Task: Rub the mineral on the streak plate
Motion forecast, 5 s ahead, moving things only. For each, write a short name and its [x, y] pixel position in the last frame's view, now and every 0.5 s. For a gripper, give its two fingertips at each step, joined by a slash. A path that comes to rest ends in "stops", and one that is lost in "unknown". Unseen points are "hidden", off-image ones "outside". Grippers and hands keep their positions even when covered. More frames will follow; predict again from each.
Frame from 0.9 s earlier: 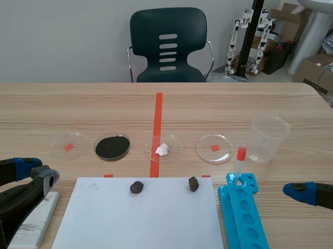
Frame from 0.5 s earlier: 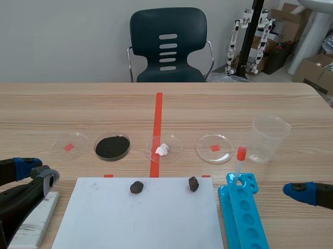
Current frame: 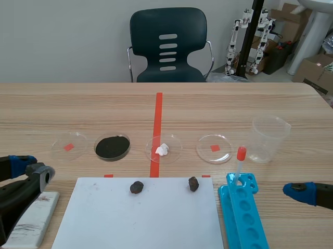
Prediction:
dark gray mineral: [35, 169] hidden hidden [32, 200] [34, 200] [42, 199] [37, 198] [43, 200] [34, 199] [35, 201] [35, 202]
robot's left gripper: [33, 164]/[43, 170] [29, 171]/[39, 173] [28, 187]/[38, 187] [28, 193]/[38, 192] [33, 196]/[42, 195] [46, 194]/[54, 193] [32, 195]/[41, 195] [42, 195]/[51, 195] [41, 197]/[50, 196] [32, 196]/[41, 196] [47, 198]/[55, 198]

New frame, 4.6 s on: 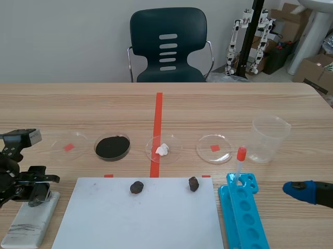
dark gray mineral: [35, 202] [35, 202] [34, 203] [36, 202] [23, 200] hidden [70, 169] [66, 198] stops
robot's left gripper: [38, 197]/[46, 196] [43, 199]/[52, 198] [23, 198]/[33, 198] [45, 198]/[54, 197] [16, 198]/[26, 197] [39, 156]/[49, 157] [70, 163]/[79, 166] [66, 191]/[76, 197] stops

